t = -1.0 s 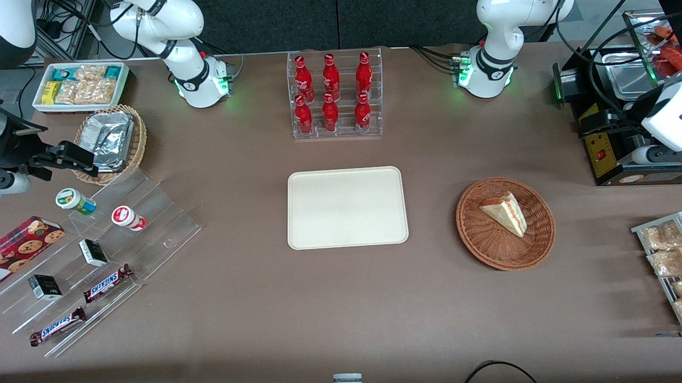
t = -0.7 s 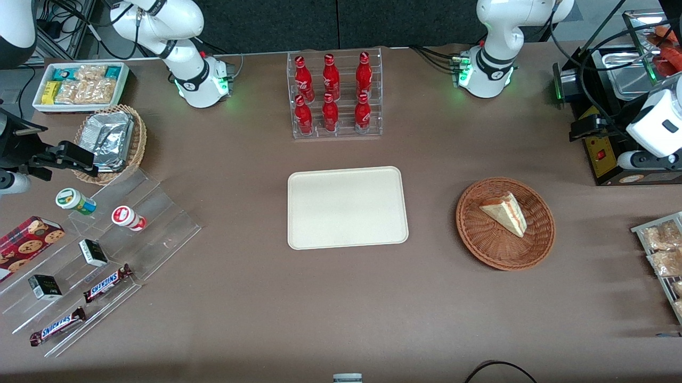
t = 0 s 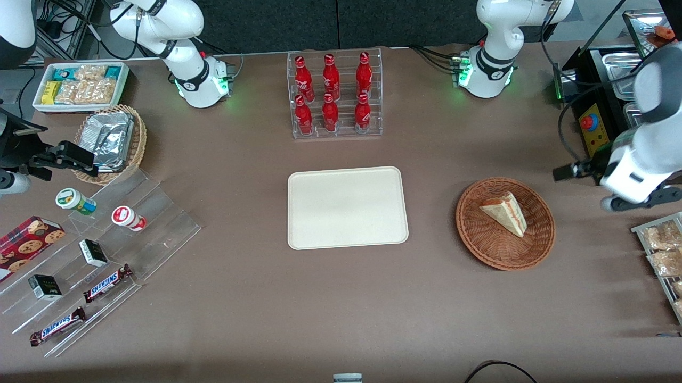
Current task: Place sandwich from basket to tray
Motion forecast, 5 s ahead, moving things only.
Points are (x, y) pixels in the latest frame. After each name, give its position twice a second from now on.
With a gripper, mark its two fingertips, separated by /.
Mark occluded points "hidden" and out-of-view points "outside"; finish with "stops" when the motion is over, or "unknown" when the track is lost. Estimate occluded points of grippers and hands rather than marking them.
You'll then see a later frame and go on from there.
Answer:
triangular sandwich: (506, 213) (506, 213) (506, 213) (506, 213) (506, 213) (506, 216) (500, 218) (449, 216) (399, 215) (360, 210) (348, 203)
gripper: (556, 178)/(593, 170) (528, 214)/(551, 194) (514, 220)/(532, 198) (503, 218)/(520, 196) (499, 215)/(515, 193) (498, 210)/(506, 200) (500, 211)/(504, 206) (463, 211)/(467, 208) (388, 204)/(393, 202) (354, 193)/(359, 192) (346, 187)/(350, 186)

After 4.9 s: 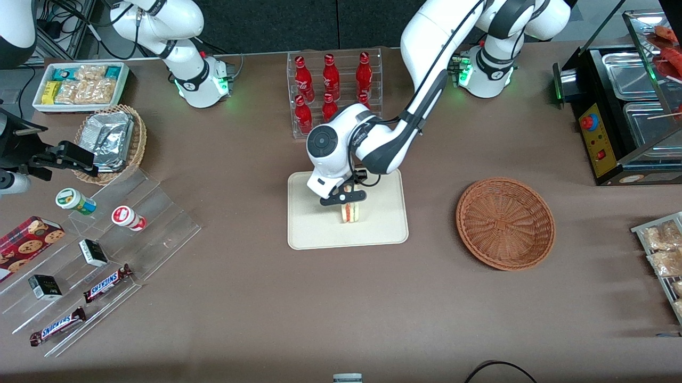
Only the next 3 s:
gripper: (347, 187)/(351, 186) (340, 189)/(351, 188) (329, 189)/(358, 184) (363, 186)/(396, 174) (439, 186)/(475, 171) (543, 157)/(586, 148) (570, 131)/(614, 128)

